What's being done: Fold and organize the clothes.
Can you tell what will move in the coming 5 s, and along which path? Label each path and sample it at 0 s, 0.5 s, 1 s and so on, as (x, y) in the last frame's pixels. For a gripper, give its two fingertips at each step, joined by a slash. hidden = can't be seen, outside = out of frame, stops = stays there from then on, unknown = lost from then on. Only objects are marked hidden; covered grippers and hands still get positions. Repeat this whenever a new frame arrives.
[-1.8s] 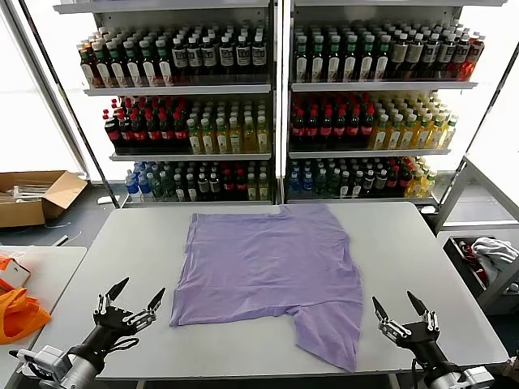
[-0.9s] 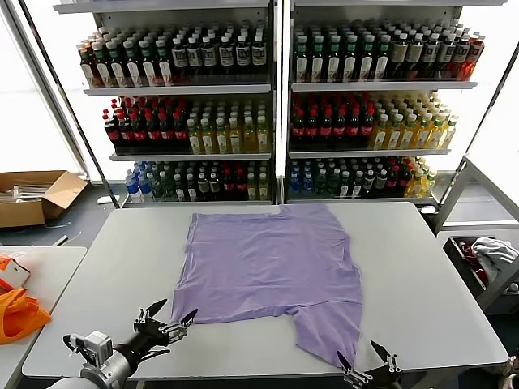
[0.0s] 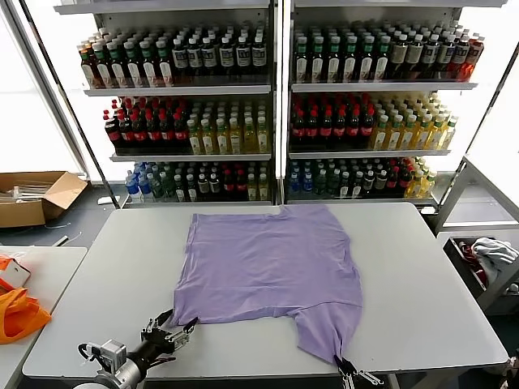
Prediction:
purple T-shirt: (276, 271) (276, 273) (276, 275) (272, 280) (269, 270) (264, 259) stops
robot's left gripper: (176, 311)/(198, 318) (186, 317)/(191, 318) (182, 318)/(183, 318) (176, 321)/(177, 322) (176, 296)/(178, 297) (176, 272)/(177, 273) (173, 262)/(185, 264) (160, 272)/(187, 275) (163, 285)/(190, 287) (169, 286)/(186, 287) (176, 291)/(178, 291)
robot's right gripper: (338, 370)/(335, 371) (336, 369)/(334, 369) (338, 362)/(336, 363) (345, 349)/(343, 350) (340, 294)/(337, 294) (328, 259)/(326, 259) (317, 244)/(312, 245) (350, 256)/(327, 260) (358, 285)/(334, 288) (347, 293)/(341, 294) (347, 294)/(345, 295)

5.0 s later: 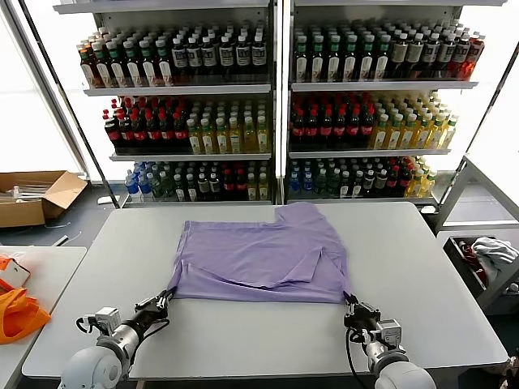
purple T-shirt: (263, 259) (263, 268) (255, 290) (254, 296) (254, 299) stops
robot's left gripper: (176, 291)/(178, 291) (173, 307)/(175, 307) (155, 329)/(157, 329) (141, 331)/(153, 332) (137, 300)/(167, 306) (150, 262)/(175, 269) (156, 245)/(179, 250) (155, 247)/(178, 251) (168, 254)/(185, 258) (182, 256)/(187, 257) (178, 248)/(179, 248)
robot's right gripper: (347, 294)/(345, 295) (347, 308)/(345, 308) (348, 333)/(346, 334) (363, 331)/(348, 335) (372, 275)/(343, 286) (347, 234)/(324, 245) (327, 232)/(306, 241) (313, 228)/(293, 236) (306, 231)/(290, 238) (301, 236)/(297, 237) (298, 224)/(296, 224)

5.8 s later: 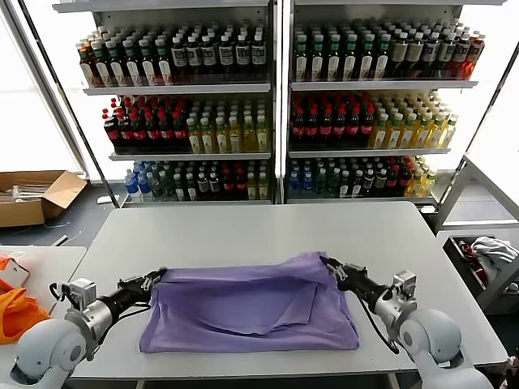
purple T-shirt: (251, 306) (256, 317) (257, 319) (257, 319) (258, 319) (256, 319) (237, 315) (177, 305) (190, 308) (200, 310) (200, 310)
robot's left gripper: (166, 269)/(168, 270) (162, 304)/(170, 307) (133, 292)/(161, 298) (141, 307)/(174, 306) (145, 321)/(177, 319) (168, 321)/(179, 320) (146, 300)/(149, 300) (84, 255)/(88, 256) (168, 265)/(171, 266) (215, 291)/(218, 292) (220, 288)/(238, 294)
robot's right gripper: (324, 266)/(322, 267) (343, 294)/(335, 297) (388, 279)/(360, 285) (409, 291)/(375, 296) (417, 289)/(382, 295) (420, 285)/(385, 290) (416, 281)/(381, 286) (410, 282)/(376, 287) (416, 285)/(381, 290) (415, 288)/(380, 293) (408, 289)/(374, 294)

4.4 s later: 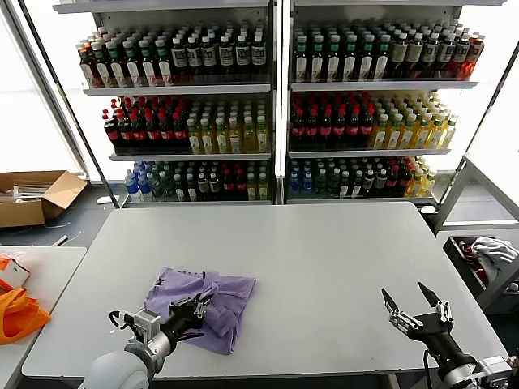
purple T-shirt: (200, 310) (200, 310) (200, 310) (200, 310) (201, 310) (200, 309) (171, 306) (109, 294) (132, 287) (184, 284) (212, 283)
robot's left gripper: (211, 290)/(213, 291) (222, 291)/(237, 296) (169, 272)/(199, 278) (142, 280)/(173, 281) (155, 288)/(175, 286) (170, 294)/(174, 293) (143, 287)/(145, 287) (59, 267)/(62, 266) (122, 259)/(124, 259) (218, 274)/(220, 273) (248, 254)/(252, 252)
robot's right gripper: (416, 287)/(381, 292) (411, 289)/(376, 294) (402, 288)/(368, 294) (400, 286)/(365, 293) (402, 286)/(367, 293) (403, 287)/(369, 292) (401, 288)/(367, 294) (399, 288)/(365, 293) (408, 288)/(374, 291) (404, 292)/(369, 295) (364, 294)/(331, 299)

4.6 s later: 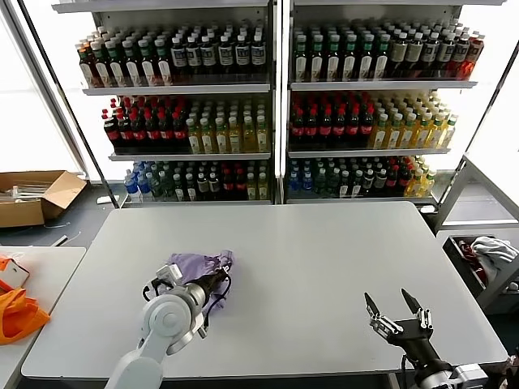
purple T-shirt: (196, 284) (216, 283) (228, 282) (228, 282) (231, 283) (249, 286) (273, 289) stops
robot's left gripper: (228, 267)/(230, 266) (247, 254)/(253, 249) (207, 246)/(225, 233) (177, 249)/(199, 234) (168, 252)/(190, 237) (163, 254)/(186, 240) (161, 259)/(185, 246) (159, 263)/(184, 250) (157, 267)/(182, 254) (163, 264)/(188, 252) (168, 264)/(193, 253)
robot's right gripper: (399, 293)/(364, 296) (352, 293)/(320, 299) (303, 289)/(274, 293) (277, 288)/(258, 288) (271, 289)/(267, 289) (292, 289)/(289, 289) (330, 278)/(321, 279) (327, 261)/(299, 268) (276, 277)/(246, 287) (284, 266)/(254, 277) (313, 272)/(283, 278)

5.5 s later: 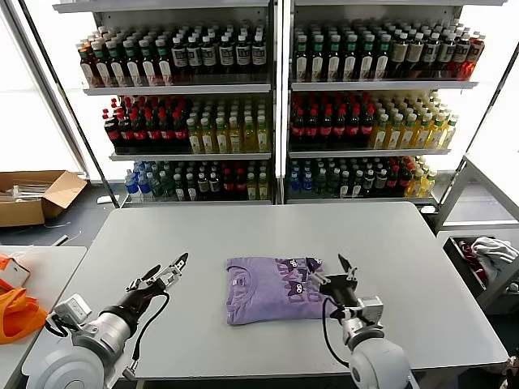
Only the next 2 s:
robot's left gripper: (163, 265)/(189, 254) (156, 259)/(184, 252) (138, 250)/(170, 250) (120, 243)/(155, 247) (121, 240)/(156, 247)
robot's right gripper: (333, 262)/(302, 264) (440, 249)/(402, 246) (473, 272)/(431, 267) (469, 288)/(426, 285) (471, 294)/(427, 292)

